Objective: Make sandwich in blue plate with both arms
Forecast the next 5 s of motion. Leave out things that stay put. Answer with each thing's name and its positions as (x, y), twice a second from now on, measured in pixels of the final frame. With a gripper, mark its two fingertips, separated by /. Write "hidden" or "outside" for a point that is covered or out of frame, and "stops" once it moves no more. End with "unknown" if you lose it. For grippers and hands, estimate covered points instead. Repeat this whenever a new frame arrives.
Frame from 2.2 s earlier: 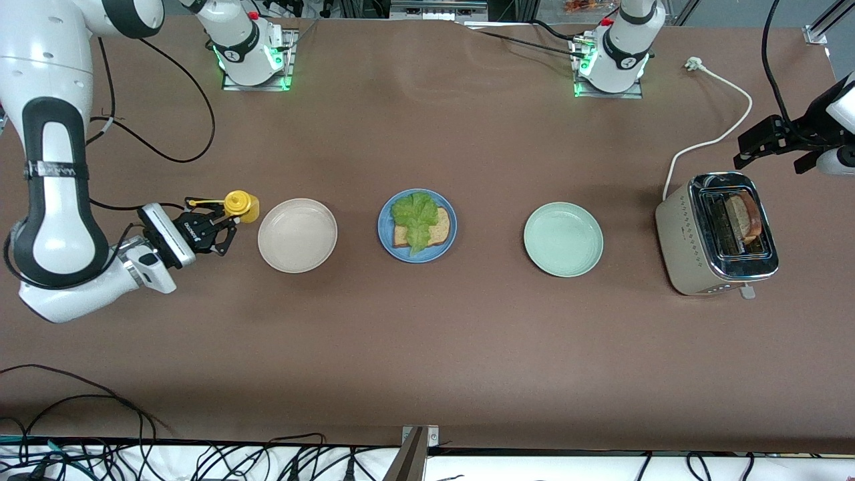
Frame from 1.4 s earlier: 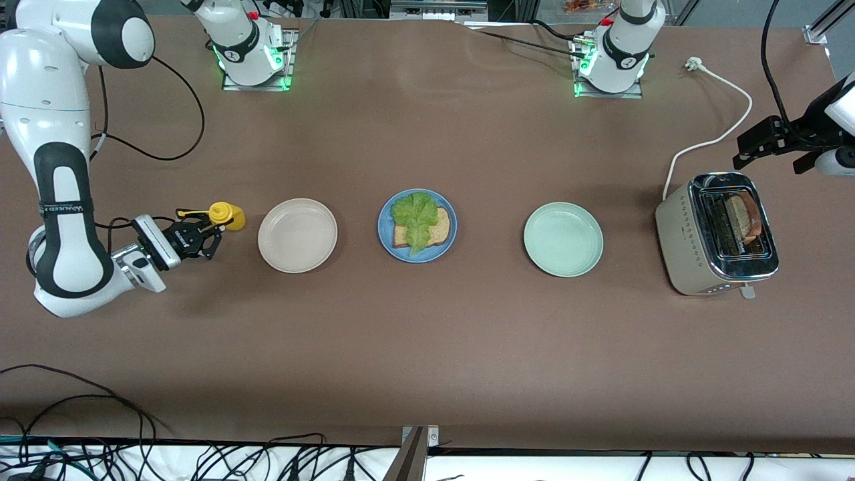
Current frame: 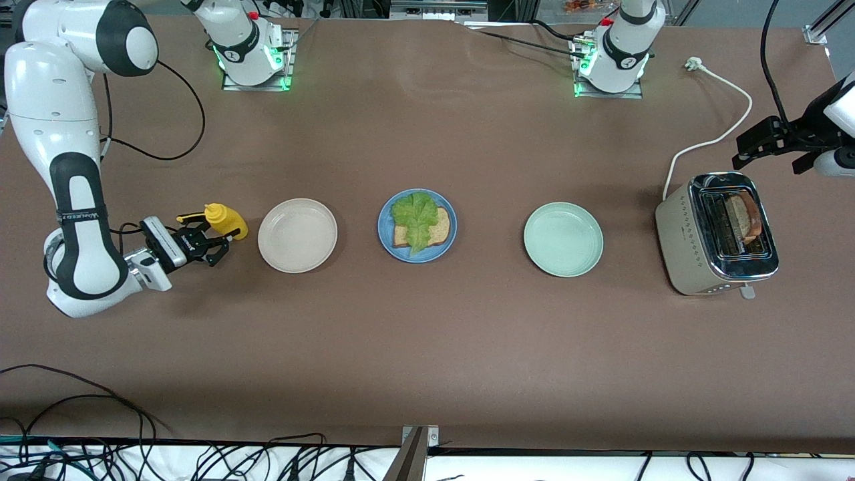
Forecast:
toasted bread slice: (743, 218) (743, 218) (743, 218) (743, 218) (743, 218) (743, 218) (743, 218) (743, 218) (746, 221) (767, 228) (749, 220)
robot's left gripper: (736, 164)/(792, 168) (736, 164)/(792, 168) (736, 164)/(792, 168) (736, 164)/(792, 168) (741, 174)/(796, 176) (750, 195)/(801, 193) (738, 206)/(782, 201) (735, 216)/(770, 211) (746, 218)/(753, 217) (780, 222)/(786, 222) (772, 199)/(777, 199)
robot's right gripper: (239, 229)/(229, 215) (216, 246)/(197, 216) (168, 265)/(154, 230) (140, 267)/(134, 227) (126, 260)/(126, 219) (117, 256)/(127, 214) (106, 241)/(133, 204) (96, 218)/(140, 193) (92, 186)/(143, 181) (70, 160)/(123, 159) (67, 161)/(120, 160)

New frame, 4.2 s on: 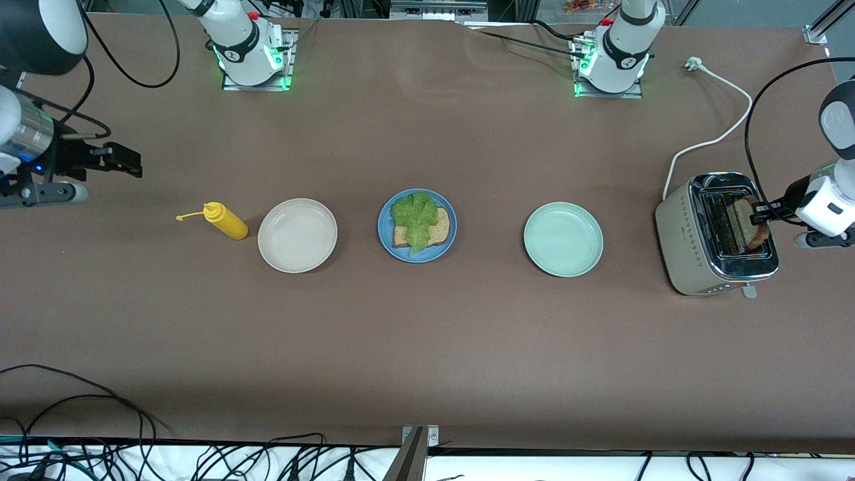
toasted bread slice: (749, 224) (772, 229) (724, 216) (608, 213) (529, 216) (470, 224) (415, 222) (406, 219) (402, 218) (405, 221) (408, 224)
robot's left gripper: (755, 221)/(761, 220) (790, 213)/(794, 213) (735, 200)/(740, 200) (602, 194)/(606, 194) (527, 193)/(531, 193) (468, 204)/(472, 204) (418, 200)/(421, 201) (407, 205)/(411, 205) (407, 206)/(410, 207) (413, 210)/(417, 210) (412, 206)/(439, 211)
robot's right gripper: (85, 175)/(136, 172) (65, 161)/(119, 160) (68, 161)/(121, 160) (77, 162)/(128, 160) (66, 159)/(118, 158) (58, 154)/(111, 154) (54, 149)/(110, 150) (61, 157)/(116, 158) stops

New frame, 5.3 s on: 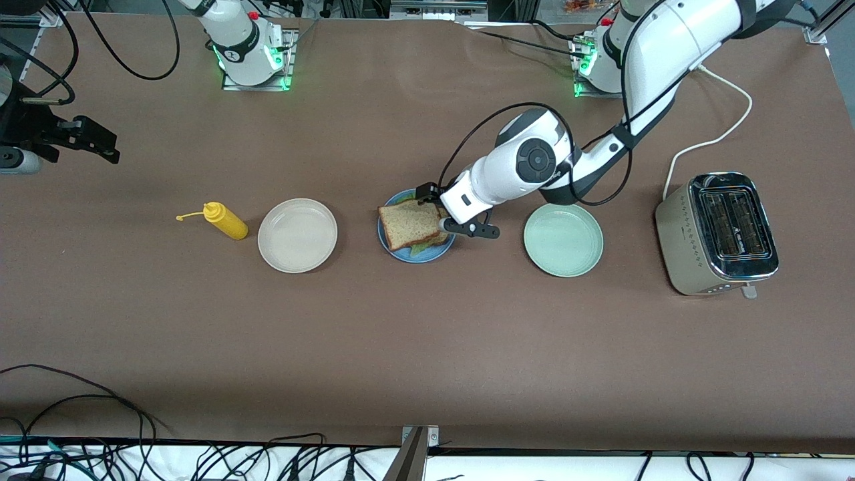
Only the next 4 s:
robot's left gripper: (419, 201)/(453, 207) (468, 204)/(508, 209) (536, 216)/(580, 216) (615, 203)/(665, 205) (686, 158)/(741, 163) (737, 129)/(796, 135) (728, 132)/(787, 139) stops

